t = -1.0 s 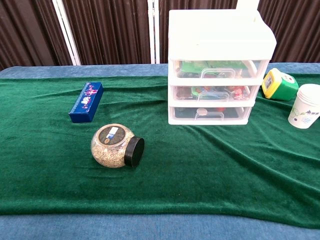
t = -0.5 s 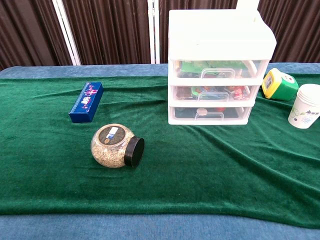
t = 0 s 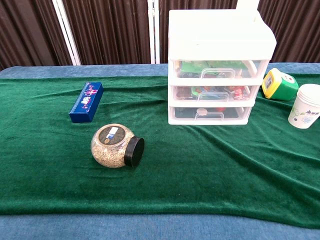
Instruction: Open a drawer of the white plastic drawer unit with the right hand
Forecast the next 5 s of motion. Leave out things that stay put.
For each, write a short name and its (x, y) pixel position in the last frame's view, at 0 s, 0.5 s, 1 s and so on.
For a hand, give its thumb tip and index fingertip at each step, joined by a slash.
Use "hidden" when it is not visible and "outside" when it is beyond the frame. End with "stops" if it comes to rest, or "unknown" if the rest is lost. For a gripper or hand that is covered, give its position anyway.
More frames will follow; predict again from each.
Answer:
clear plastic drawer with green packets: (215, 61) (215, 61) (215, 61) (215, 61) (215, 61) (215, 61) (215, 61) (214, 61) (214, 64) (215, 68) (218, 66)
right robot hand: outside (308, 85)/(294, 60) (251, 93)/(238, 73) (220, 99)/(210, 81) (205, 96)/(197, 80) (206, 91)/(200, 76) (213, 89)/(207, 76) (207, 92)/(201, 80) (210, 92)/(201, 82) (214, 97)/(201, 87) (229, 95)/(215, 83)

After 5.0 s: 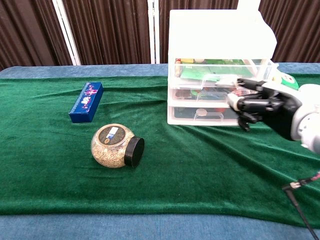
clear plastic drawer with green packets: (218, 66) (217, 68) (217, 68) (217, 68) (217, 68) (217, 68) (215, 73) (221, 82) (224, 87) stops
right robot hand: (229, 95)/(215, 83) (272, 92)/(261, 66) (296, 89)/(279, 55) (293, 81)/(272, 48) (268, 86)/(250, 64) (262, 85)/(246, 71) (258, 82)/(246, 88) (266, 92)/(255, 99) (271, 93)/(254, 89) (270, 86)/(247, 64) outside

